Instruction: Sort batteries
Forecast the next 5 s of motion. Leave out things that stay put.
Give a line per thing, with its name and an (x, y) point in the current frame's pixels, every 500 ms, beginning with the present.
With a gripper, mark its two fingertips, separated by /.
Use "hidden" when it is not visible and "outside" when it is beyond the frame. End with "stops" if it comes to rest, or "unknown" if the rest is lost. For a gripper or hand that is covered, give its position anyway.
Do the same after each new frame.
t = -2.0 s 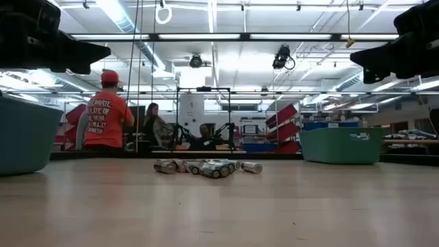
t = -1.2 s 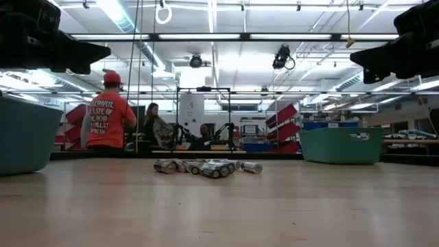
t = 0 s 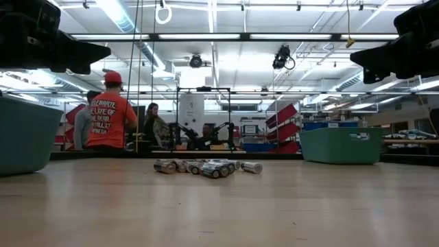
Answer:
robot's left gripper: (109, 53)/(108, 52) (109, 40)/(108, 40) (107, 23)/(106, 23) (105, 11)/(105, 11) (107, 0)/(107, 0) (146, 16)/(146, 15) (154, 47)/(154, 46) (140, 81)/(140, 81) (137, 81)/(137, 81) (136, 88)/(136, 88) (134, 94)/(134, 94)
robot's right gripper: (353, 58)/(353, 58) (353, 58)/(353, 58) (353, 57)/(353, 57) (357, 14)/(356, 14) (344, 11)/(344, 11) outside outside (244, 19)/(244, 19) (237, 19)/(237, 19) (227, 15)/(227, 15) (201, 44)/(201, 44)

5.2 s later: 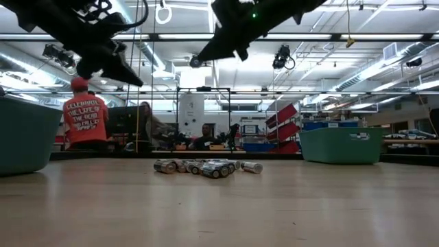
silver and black battery: (252, 167) (252, 167) (252, 167) (252, 167) (252, 167) (252, 167) (252, 167) (252, 167) (252, 167) (259, 168) (281, 168)
silver and black battery: (229, 164) (229, 164) (229, 164) (229, 164) (229, 164) (229, 164) (229, 164) (229, 164) (229, 164) (237, 165) (251, 165)
robot's left gripper: (142, 83)/(142, 83) (145, 72)/(145, 72) (144, 76)/(144, 76) (138, 85)/(138, 85) stops
robot's right gripper: (199, 60)/(199, 60) (195, 99)/(196, 99) (202, 125)/(203, 125) (207, 142)/(208, 142) (207, 150)/(208, 149) (205, 154)/(206, 153) (208, 157)/(209, 156) (209, 157)/(209, 156) (209, 157)/(210, 156) (206, 163)/(207, 162) (206, 165)/(207, 164)

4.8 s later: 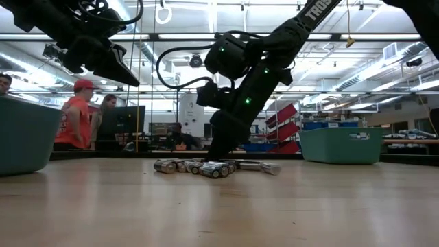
silver and black battery: (270, 168) (296, 168) (320, 167) (345, 167) (370, 167) (394, 167) (420, 167) (434, 167) hidden hidden hidden

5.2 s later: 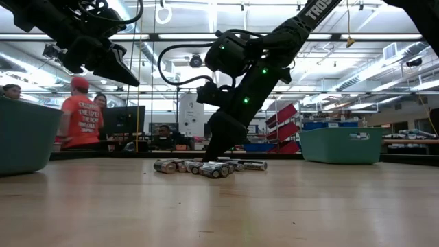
dark cylindrical battery: hidden hidden hidden hidden hidden hidden (212, 145) (250, 127) (298, 104) hidden hidden
robot's right gripper: (205, 161)/(208, 157) (210, 163)/(212, 160) (212, 164)/(214, 162) (212, 164)/(213, 162) (212, 163)/(213, 162) (212, 163)/(213, 162) (211, 151)/(212, 150) (242, 121)/(244, 121) (302, 103)/(304, 102) (330, 108)/(332, 108) (332, 133)/(335, 133)

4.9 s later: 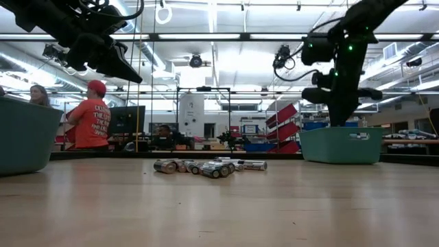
robot's left gripper: (141, 81)/(141, 81) (140, 82)/(140, 82) (140, 83)/(139, 83) (139, 83)/(139, 83) (139, 84)/(139, 84) (140, 82)/(140, 82) (146, 76)/(146, 76) (164, 108)/(164, 108) (164, 133)/(165, 132) (169, 141)/(169, 140) (162, 152)/(164, 153)
robot's right gripper: (334, 129)/(336, 129) (335, 143)/(338, 143) (335, 145)/(338, 144) (333, 145)/(339, 144) (322, 138)/(328, 137) (284, 108)/(289, 109) (242, 70)/(246, 73) stops

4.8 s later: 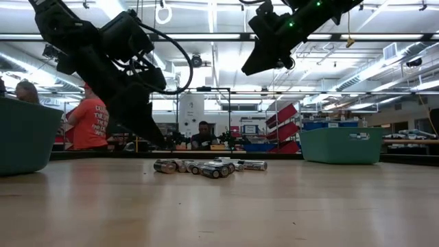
copper and black battery: (170, 163) (170, 163) (180, 162) (189, 161) (196, 159) (201, 158) (206, 157) (209, 157) stops
robot's left gripper: (163, 147)/(164, 147) (161, 163)/(163, 164) (163, 162)/(163, 166) (173, 143)/(173, 150) (162, 70)/(164, 71) (142, 30)/(144, 26) (141, 39)/(143, 36) (141, 45)/(143, 42) (142, 39)/(145, 36) (143, 37)/(145, 34) (143, 35)/(146, 32)
robot's right gripper: (242, 71)/(245, 73) (243, 72)/(246, 74) (243, 72)/(246, 74) (231, 88)/(233, 90) (211, 103)/(212, 103) (199, 134)/(201, 133) (203, 145)/(209, 146) (204, 146)/(210, 148) (215, 140)/(216, 140) (214, 141)/(214, 141) (213, 149)/(213, 149)

